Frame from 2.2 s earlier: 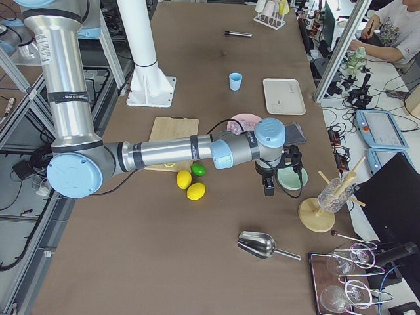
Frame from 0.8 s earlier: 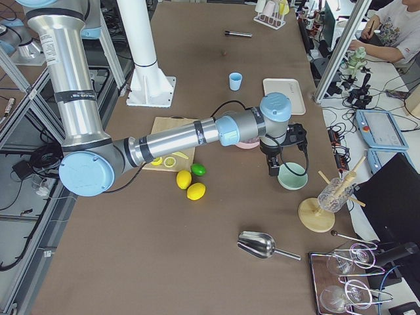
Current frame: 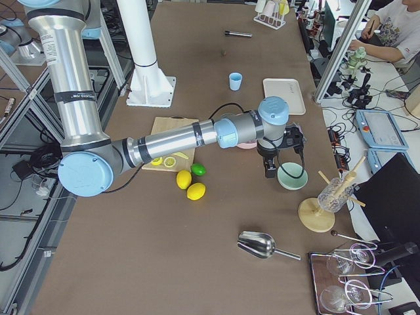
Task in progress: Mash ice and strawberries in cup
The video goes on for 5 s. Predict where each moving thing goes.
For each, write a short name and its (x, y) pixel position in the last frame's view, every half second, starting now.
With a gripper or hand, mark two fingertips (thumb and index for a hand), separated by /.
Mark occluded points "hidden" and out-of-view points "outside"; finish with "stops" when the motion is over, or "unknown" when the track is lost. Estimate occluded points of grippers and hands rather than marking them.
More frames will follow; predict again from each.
robot's left gripper: outside outside outside outside/(260, 2) outside/(263, 3) stops
robot's right gripper: (264, 155)/(268, 175) (264, 133)/(266, 152) (256, 103)/(256, 118) (246, 108)/(248, 122) (245, 113)/(247, 126) (243, 119)/(246, 131) (243, 122)/(245, 135) stops

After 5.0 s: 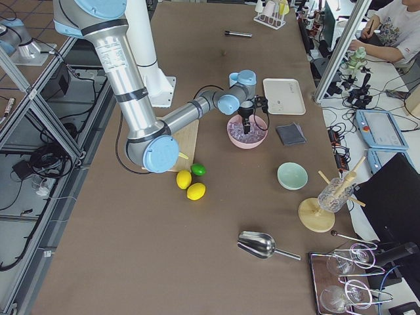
clear ice cube: (246, 131) (246, 131) (246, 131) (246, 131) (246, 131) (246, 131) (246, 131) (246, 131) (246, 130) (246, 129) (245, 119)

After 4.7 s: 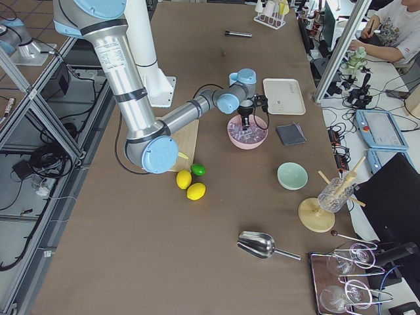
clear ice cube: (245, 129) (245, 109) (245, 90) (243, 74) (239, 71) (238, 72) hidden hidden hidden hidden hidden
hand on the left: (369, 35)/(366, 38) (370, 36)/(366, 39) (372, 38)/(367, 41) (373, 40)/(368, 42) (374, 41)/(369, 43) (374, 41)/(369, 43) (369, 32)/(365, 34) (366, 26)/(362, 27) (369, 33)/(364, 35) (371, 40)/(367, 44) (373, 36)/(368, 40)
hand on the right: (352, 43)/(348, 47) (352, 43)/(348, 47) (352, 43)/(348, 47) (352, 43)/(348, 47) (352, 43)/(348, 47) (352, 43)/(348, 47) (359, 32)/(354, 36) (366, 22)/(360, 25) outside outside outside
robot's left gripper: (265, 0)/(263, 6) (265, 0)/(263, 6) (265, 1)/(262, 7) (265, 2)/(262, 8) (264, 6)/(261, 12) (264, 7)/(261, 13) (264, 7)/(261, 13) stops
robot's right gripper: (244, 126)/(245, 129) (247, 121)/(248, 124) (249, 92)/(250, 95) (242, 70)/(242, 73) (239, 66)/(239, 68) (239, 69)/(240, 71) (241, 68)/(241, 72) (259, 72)/(259, 84) (258, 100)/(262, 114) (249, 116)/(255, 128) (245, 120)/(251, 131)

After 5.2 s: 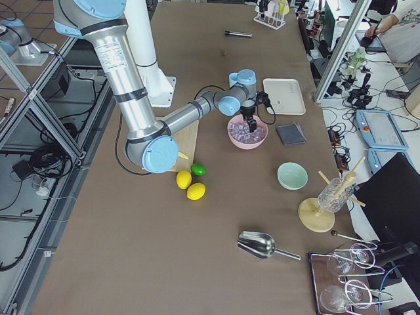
hand on the left: (373, 34)/(369, 37) (372, 34)/(368, 37) (371, 34)/(367, 37) (371, 35)/(367, 38) (371, 38)/(366, 41) (369, 36)/(365, 38) (367, 32)/(363, 34) stops

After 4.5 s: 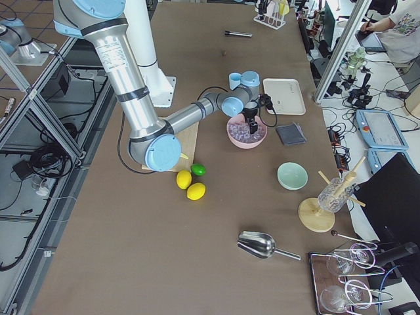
clear ice cube: (251, 133) (251, 133) (251, 133) (251, 133) (251, 132) (251, 132) (251, 131) (251, 129) (252, 127) (249, 112) (245, 95)
robot's right gripper: (247, 123)/(252, 133) (246, 123)/(250, 133) (245, 124)/(250, 134) (245, 124)/(250, 134) (246, 126)/(249, 133) (246, 125)/(249, 132) (247, 127)/(249, 131) (247, 128)/(248, 131) (248, 124)/(250, 127) (253, 94)/(254, 97) (245, 74)/(246, 77)

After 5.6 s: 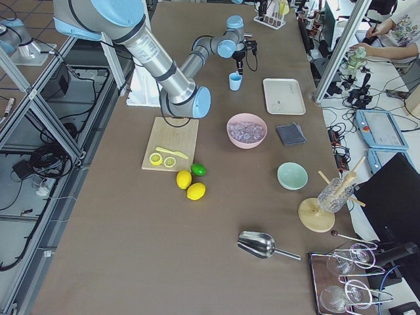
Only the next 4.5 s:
robot's right gripper: (241, 72)/(241, 75) (239, 72)/(239, 75) (240, 68)/(241, 75) (254, 65)/(255, 78) (259, 104)/(264, 118) (256, 117)/(262, 129) (249, 121)/(256, 133) (245, 126)/(251, 137) (243, 128)/(249, 138) (245, 130)/(247, 133)

